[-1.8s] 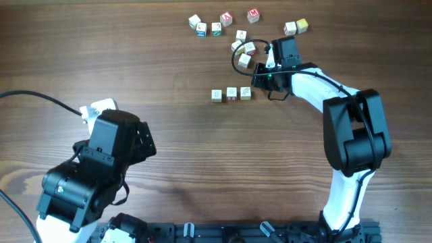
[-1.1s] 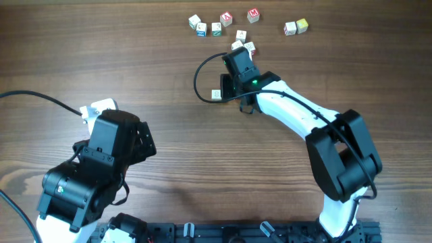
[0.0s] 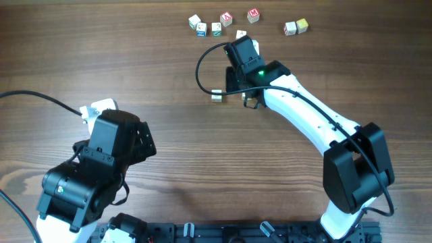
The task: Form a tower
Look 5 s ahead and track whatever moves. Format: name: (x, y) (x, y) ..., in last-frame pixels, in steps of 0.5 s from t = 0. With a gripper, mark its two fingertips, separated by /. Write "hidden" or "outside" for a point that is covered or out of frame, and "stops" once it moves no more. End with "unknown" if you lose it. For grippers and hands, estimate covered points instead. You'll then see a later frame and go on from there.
robot's right gripper: (236, 78)/(244, 78) (244, 80)/(251, 80) (245, 84)/(252, 85) (240, 85)/(258, 87) (212, 82)/(234, 81) (209, 96)/(222, 95) (215, 96)/(222, 95) (232, 76)/(240, 77) (241, 81)/(249, 82) (247, 81)/(254, 82) (243, 83)/(251, 85)

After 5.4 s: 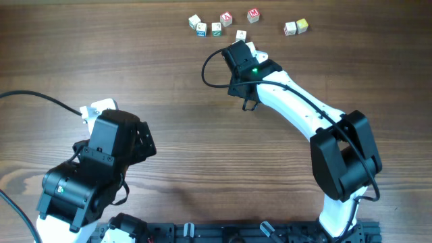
robot's right gripper: (239, 86)/(256, 90) (232, 85)/(262, 91) (232, 88)/(258, 92) (236, 91)/(254, 93) (241, 92)/(249, 93) (241, 93)/(248, 94) (236, 96)/(252, 97) (234, 97)/(256, 97) (235, 93)/(255, 94) (240, 93)/(250, 94) (235, 92)/(254, 93)

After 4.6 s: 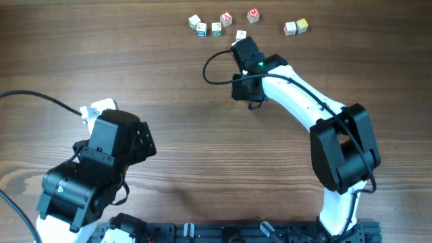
robot's right gripper: (240, 93)/(250, 94) (236, 91)/(252, 91) (235, 89)/(251, 89) (234, 86)/(252, 87) (232, 86)/(255, 87) (237, 86)/(251, 86) (238, 85)/(250, 85) (231, 90)/(261, 90) (230, 86)/(260, 85) (233, 86)/(258, 85) (237, 88)/(255, 87)

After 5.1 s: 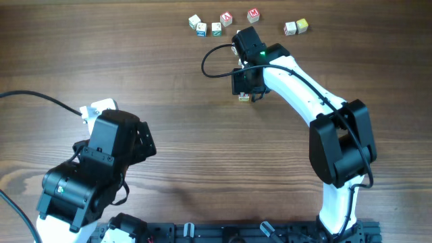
robot's right gripper: (238, 88)/(255, 87) (237, 88)/(252, 88) (238, 90)/(250, 90) (240, 91)/(249, 90) (241, 92)/(249, 92) (242, 90)/(251, 90) (243, 90)/(251, 90) (240, 94)/(249, 94) (241, 93)/(250, 93) (241, 93)/(250, 93) (234, 92)/(257, 92)

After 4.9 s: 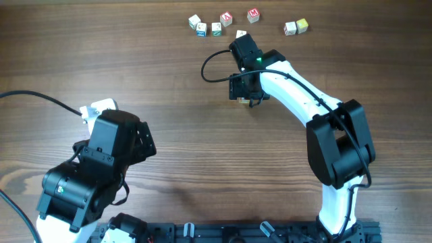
robot's left gripper: (99, 142)/(141, 131) (99, 142)/(141, 131) (99, 142)/(141, 131) (99, 142)/(141, 131) (99, 143)/(141, 131) (99, 142)/(141, 130) (99, 142)/(141, 131) (99, 142)/(141, 131) (104, 150)/(138, 135) (103, 138)/(133, 125) (111, 132)/(147, 129)
robot's right gripper: (236, 93)/(255, 93) (232, 93)/(263, 93) (270, 77)/(312, 79) (277, 76)/(320, 78) (394, 44)/outside (381, 106)/(419, 124) (345, 117)/(371, 131) (339, 119)/(375, 130) stops

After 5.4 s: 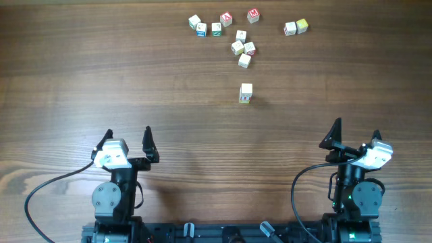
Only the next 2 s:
robot's right gripper: (338, 119)/(375, 130) (336, 119)/(373, 129) (316, 123)/(355, 122) stops

